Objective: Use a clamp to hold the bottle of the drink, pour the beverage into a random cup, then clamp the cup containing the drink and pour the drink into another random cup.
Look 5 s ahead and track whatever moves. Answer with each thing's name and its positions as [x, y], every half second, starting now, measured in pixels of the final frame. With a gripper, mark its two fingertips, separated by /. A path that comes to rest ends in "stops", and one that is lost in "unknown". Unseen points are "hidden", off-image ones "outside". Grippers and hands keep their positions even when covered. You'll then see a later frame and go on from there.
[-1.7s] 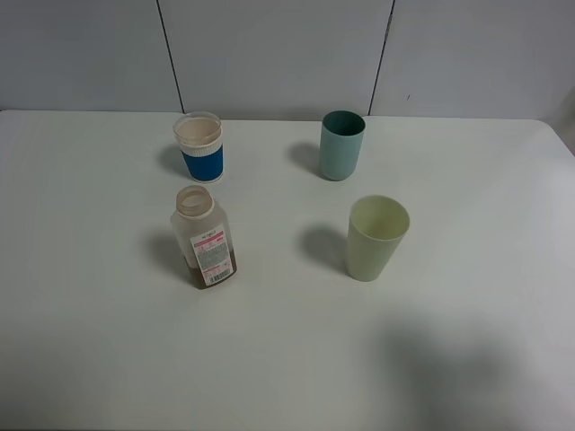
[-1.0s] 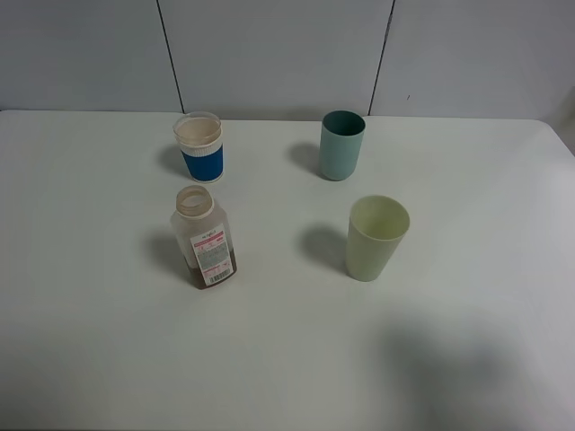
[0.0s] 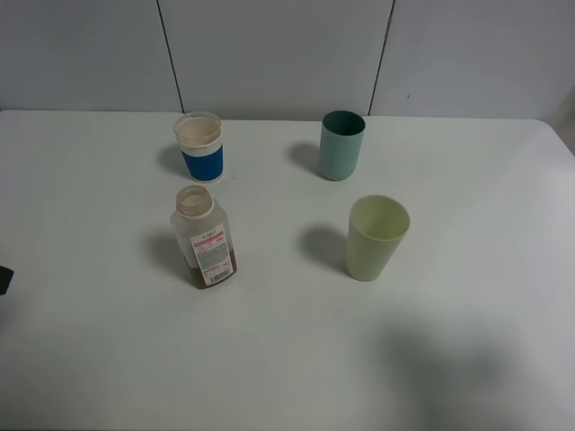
left gripper: outside outside [140, 301]/[86, 246] [177, 288]/[127, 241] [202, 267]/[149, 222] [228, 266]/[170, 219] [244, 261]/[182, 213] [247, 259]/[183, 211] [245, 264]/[183, 220] [237, 251]/[183, 216] [229, 238]/[183, 213]

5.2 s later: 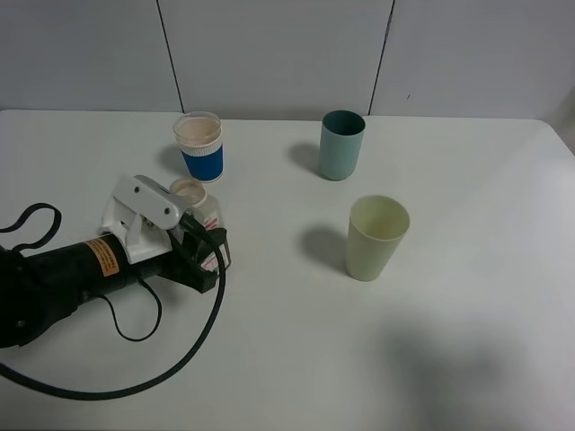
clear plastic drink bottle: [199, 230] [143, 200] [157, 182] [164, 172] hidden hidden [309, 171] [310, 166] [312, 159] [312, 153] [313, 149]
left gripper: [226, 233]/[183, 212] [168, 195]/[124, 190] [180, 187]/[139, 168] [208, 183]/[177, 152] [256, 184]/[241, 144] [280, 187]/[271, 145] [303, 190]/[301, 146] [311, 187]/[315, 143] [310, 181]/[320, 138] [308, 175]/[324, 132] [307, 170]/[327, 129]

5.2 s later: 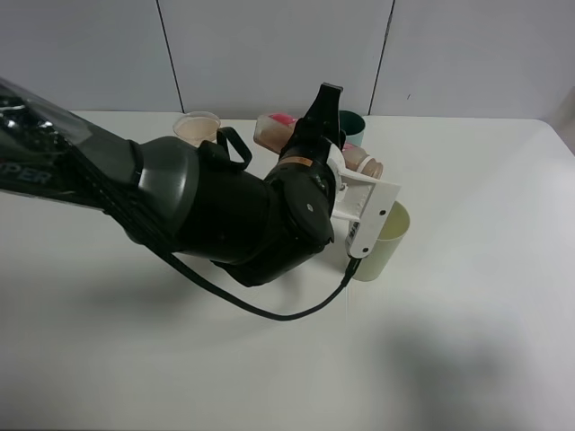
clear plastic drink bottle: [314, 147] [313, 145] [312, 144] [312, 143] [312, 141] [311, 138] [310, 136] [320, 130] [328, 123] [336, 117] [343, 111]
left gripper: [306, 169]/[328, 127] [306, 167]/[329, 126] [305, 165]/[329, 125] [304, 164]/[329, 124] [303, 162]/[330, 123] [301, 158]/[330, 120] [301, 156]/[331, 119] [309, 150]/[341, 113] [316, 142]/[350, 105] [323, 134]/[358, 99] [329, 127]/[366, 94]

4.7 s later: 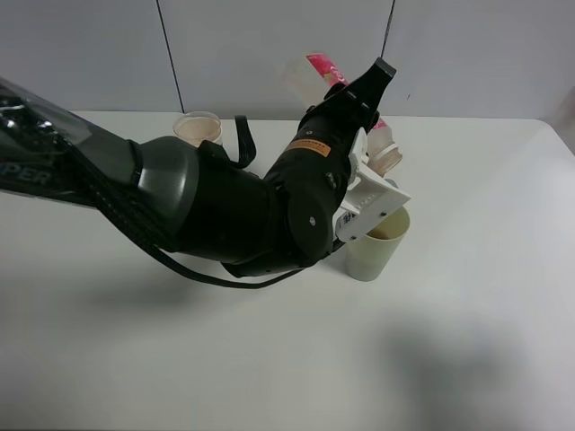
clear plastic drink bottle: [340, 114] [346, 109] [344, 127] [316, 151] [258, 154] [210, 156] [165, 161] [141, 179] [154, 196] [159, 202] [161, 203]
left gripper: [326, 131]/[362, 97] [331, 126]/[369, 93] [334, 146]/[361, 108] [314, 169]/[313, 123] [272, 173]/[242, 132] [230, 165]/[193, 138] [191, 163]/[147, 147] [167, 180]/[124, 164] [179, 196]/[137, 179] [185, 204]/[142, 186] [186, 204]/[143, 187]

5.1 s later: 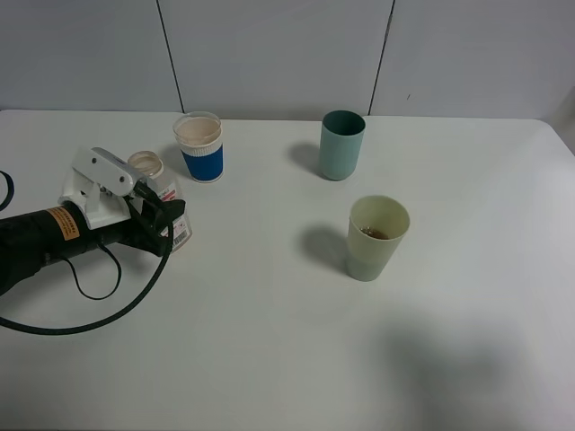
left gripper: [186, 204]/[143, 187] [193, 212]/[136, 182] [203, 221]/[128, 177] [182, 210]/[109, 172] [145, 198]/[72, 167] [85, 119]/[8, 105] outside outside outside outside outside

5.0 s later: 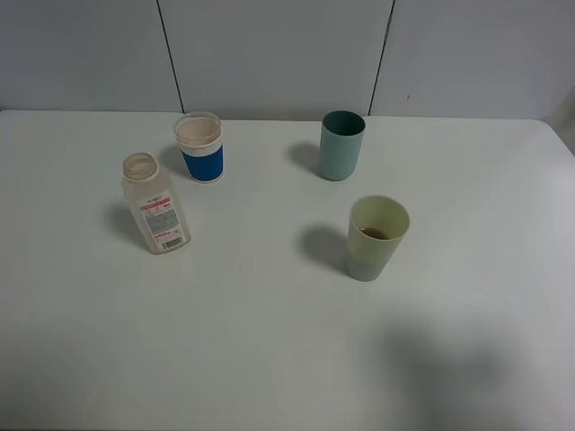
right gripper: outside outside outside outside outside outside outside [371, 107]/[369, 94] [348, 174]/[346, 162] [354, 190]/[352, 178] [366, 205]/[363, 194]

